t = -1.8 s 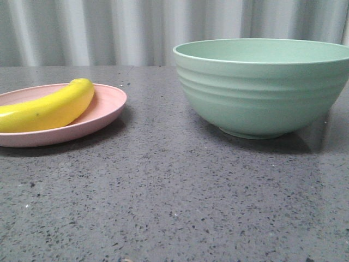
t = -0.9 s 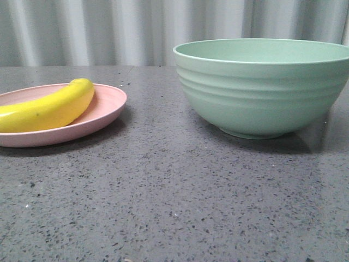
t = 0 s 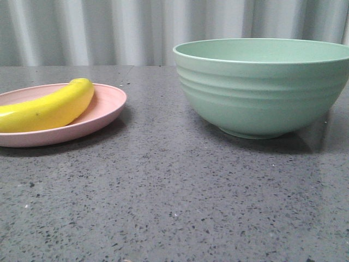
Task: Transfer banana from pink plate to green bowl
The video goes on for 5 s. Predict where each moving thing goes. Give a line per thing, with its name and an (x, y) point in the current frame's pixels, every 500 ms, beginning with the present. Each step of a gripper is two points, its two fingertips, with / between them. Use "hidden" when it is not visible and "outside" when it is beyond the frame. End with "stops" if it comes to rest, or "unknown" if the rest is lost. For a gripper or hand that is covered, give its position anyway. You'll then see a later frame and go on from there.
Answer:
yellow banana: (46, 110) (46, 110) (46, 110) (46, 110) (46, 110) (46, 110) (46, 110) (54, 89) (64, 63) (74, 37) (113, 32)
left gripper: outside outside outside outside outside outside (50, 127)/(36, 112) (65, 106)/(50, 92) (84, 80)/(67, 67) (103, 54)/(85, 41) (145, 50)/(125, 38)

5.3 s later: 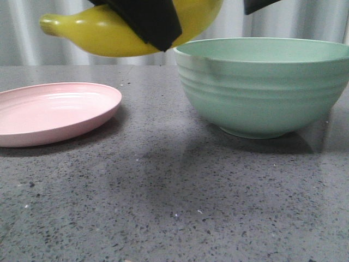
yellow banana: (137, 28) (141, 28) (149, 21) (207, 14) (264, 26) (278, 45) (258, 58) (257, 62) (260, 63) stops
left gripper: (170, 47)/(150, 35) (176, 47)/(154, 35) (180, 47)/(154, 33) (183, 45)/(146, 33) (184, 42)/(142, 33) (179, 40)/(144, 32) (168, 38)/(150, 35) outside outside outside outside
right gripper: (246, 13)/(327, 0) (227, 15)/(320, 2) outside outside outside outside outside outside outside outside outside

